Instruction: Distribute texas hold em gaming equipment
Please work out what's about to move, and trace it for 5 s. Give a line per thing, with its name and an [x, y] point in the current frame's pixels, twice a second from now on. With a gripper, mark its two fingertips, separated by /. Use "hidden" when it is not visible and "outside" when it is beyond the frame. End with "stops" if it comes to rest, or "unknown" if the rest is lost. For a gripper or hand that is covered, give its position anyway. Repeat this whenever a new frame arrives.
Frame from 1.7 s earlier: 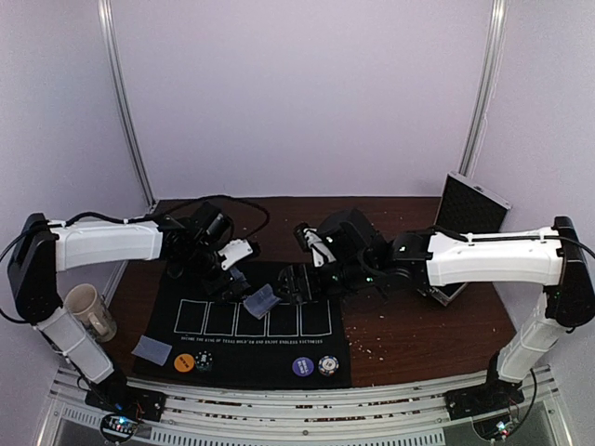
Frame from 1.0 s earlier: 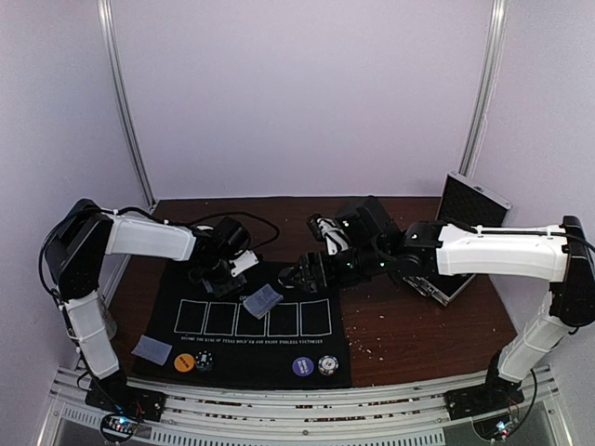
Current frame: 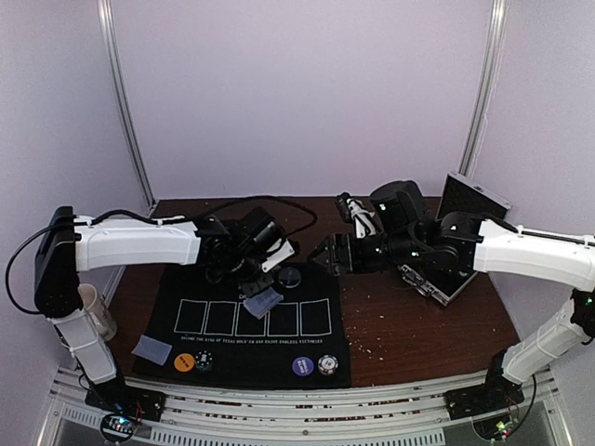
larger stack of blue-backed cards: [255, 282] [263, 292] [265, 298] [268, 305] [262, 300] stops
left gripper: [249, 295]/[271, 282] [260, 307]/[282, 294] [265, 316]/[288, 303] [270, 323]/[293, 311] [256, 292]/[276, 275] [248, 297]/[267, 282] [243, 295]/[262, 280] [238, 290]/[256, 276] [237, 292]/[255, 277] [235, 294]/[254, 280] [240, 299]/[258, 286]
right gripper: [308, 257]/[311, 262] [313, 257]/[316, 262] [315, 257]/[319, 263] [318, 257]/[322, 263] [325, 258]/[327, 262] [329, 266]/[333, 272] [295, 282]/[295, 296] [277, 287]/[271, 305] [280, 290]/[273, 307] stops

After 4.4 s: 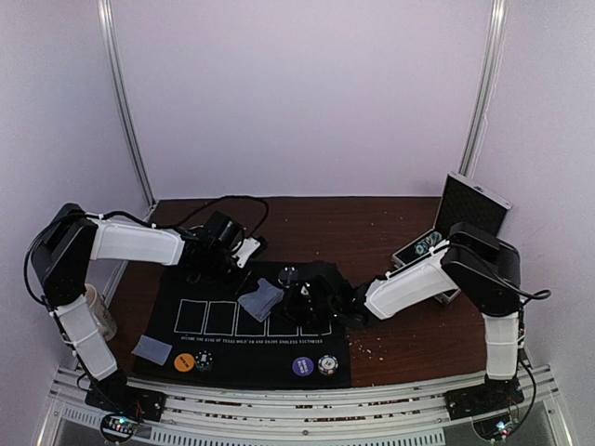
larger stack of blue-backed cards: [261, 299] [260, 298] [262, 299] [263, 299] [265, 300] [265, 299] [265, 298] [266, 297] [268, 298] [269, 293] [274, 285]
smaller stack of blue-backed cards: [261, 301] [260, 300] [262, 301] [263, 301] [265, 302] [265, 301] [265, 300] [266, 299] [268, 299] [269, 295] [274, 288]
left gripper: [234, 294]/[253, 279] [239, 298]/[257, 285] [245, 303]/[263, 290] [251, 309]/[268, 296] [257, 314]/[273, 301] [257, 314]/[275, 301] [257, 315]/[277, 301] [257, 313]/[275, 302] [257, 314]/[271, 302] [253, 310]/[267, 298] [255, 303]/[269, 292]
right gripper: [282, 293]/[273, 310] [280, 291]/[271, 308] [299, 284]/[294, 300] [319, 277]/[318, 292] [339, 271]/[342, 284] [339, 272]/[343, 284] [338, 273]/[342, 285] [338, 273]/[342, 285] [339, 272]/[343, 284] [335, 264]/[339, 273] [317, 256]/[319, 263]

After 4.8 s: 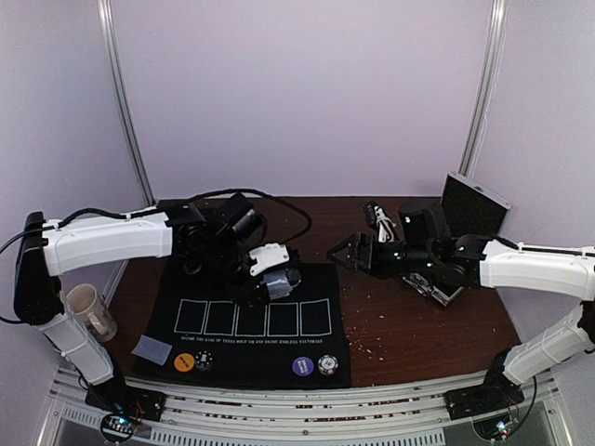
blue-backed playing card: hidden hidden hidden hidden hidden hidden [268, 288] [269, 288] [270, 288] [276, 286] [313, 272]
left gripper: [256, 304]/[270, 293] [255, 302]/[268, 290] [252, 301]/[266, 290] [248, 313]/[263, 301] stops
right gripper: [327, 253]/[329, 258] [294, 264]/[297, 272] [271, 275]/[272, 283] [264, 283]/[262, 289] [263, 281]/[262, 288] [268, 278]/[267, 284] [274, 280]/[273, 286] [277, 277]/[277, 283] [280, 276]/[280, 282] [290, 273]/[291, 278] [330, 266]/[331, 270]

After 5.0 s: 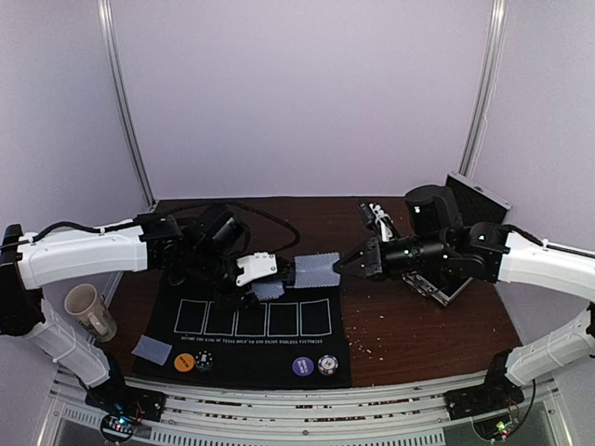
larger stack of blue-backed cards: [266, 289] [266, 289] [267, 290] [269, 287] [270, 282] [270, 279] [271, 275] stops
smaller stack of blue-backed cards: [266, 291] [266, 291] [267, 292] [269, 290] [270, 285] [270, 281] [271, 278] stops
blue-backed playing card: [317, 270] [340, 305] [364, 340] [378, 361] stops
blue-backed playing card: [266, 288] [266, 288] [267, 289] [269, 286] [271, 280] [272, 277] [273, 273] [273, 272] [275, 270] [278, 273] [279, 273]
left gripper: [247, 308]/[262, 296] [247, 309]/[262, 297] [247, 309]/[262, 297] [249, 308]/[264, 296] [252, 302]/[266, 290] stops
right gripper: [334, 266]/[335, 269] [351, 283]/[352, 288] [368, 301]/[369, 306] [344, 293]/[345, 299] [287, 272]/[288, 278] [270, 274]/[271, 280] [266, 272]/[267, 278] [266, 270]/[267, 277] [277, 252]/[281, 260] [278, 254]/[281, 262] [279, 260]/[281, 265]

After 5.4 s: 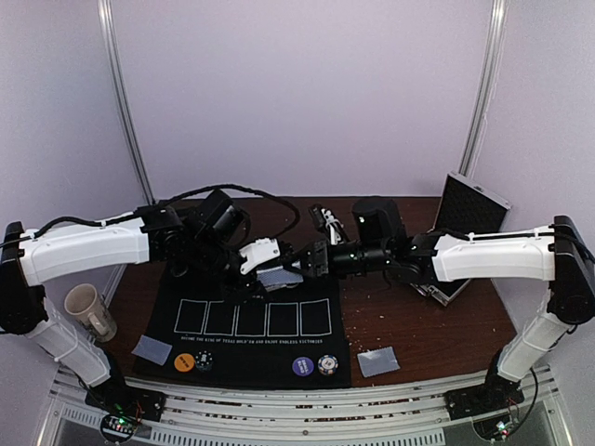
larger stack of blue-backed cards: [274, 278] [270, 273] [252, 249] [240, 232] [236, 227] [232, 223] stops
smaller stack of blue-backed cards: [274, 281] [270, 276] [253, 252] [241, 234] [237, 230] [233, 226] stops
blue-backed playing card: [281, 274] [286, 268] [279, 278] [251, 294] [206, 311] [161, 328] [149, 338] [149, 344] stops
left gripper: [254, 299]/[268, 288] [252, 296]/[265, 284] [239, 274]/[251, 262] [230, 258]/[241, 247] [227, 254]/[237, 243] [223, 250]/[233, 240] stops
right gripper: [283, 262]/[284, 267] [293, 260]/[294, 264] [286, 272]/[287, 276] [259, 289]/[260, 294] [212, 307]/[214, 311] [166, 325]/[168, 329] [153, 335]/[155, 339] [150, 338]/[153, 343] [147, 337]/[152, 345] stops

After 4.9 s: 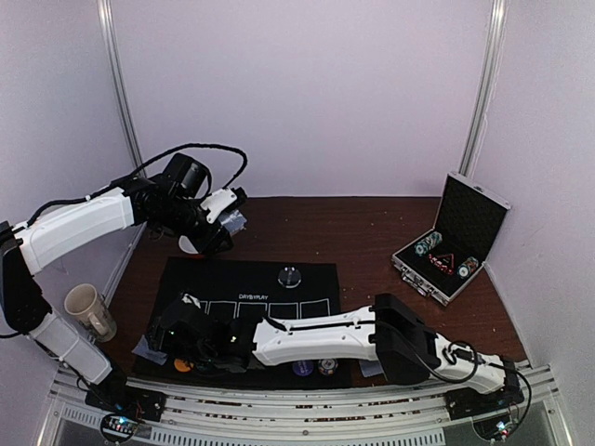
larger stack of blue-backed cards: [232, 222] [232, 221] [231, 221] [230, 219] [230, 219] [236, 223] [247, 227] [262, 235] [267, 240] stops
smaller stack of blue-backed cards: [232, 225] [232, 224] [232, 223] [231, 222] [231, 222] [237, 225] [248, 230] [263, 237] [268, 243] stops
blue-backed playing card: [151, 348] [151, 348] [158, 350] [163, 351] stops
left gripper: [222, 249]/[232, 239] [222, 248]/[232, 238] [222, 248]/[232, 237] [221, 247]/[232, 237] [221, 247]/[232, 237] [226, 250]/[237, 240] [236, 256]/[246, 245] [249, 262]/[259, 251] [254, 265]/[264, 254] stops
right gripper: [145, 334]/[152, 348] [146, 332]/[154, 348] [151, 334]/[157, 347] [156, 337]/[160, 347] [163, 334]/[168, 352] [255, 263]/[258, 276] [339, 195]/[342, 203] [304, 214]/[306, 220] [276, 231]/[277, 236] [264, 235]/[266, 241] [271, 230]/[274, 237]

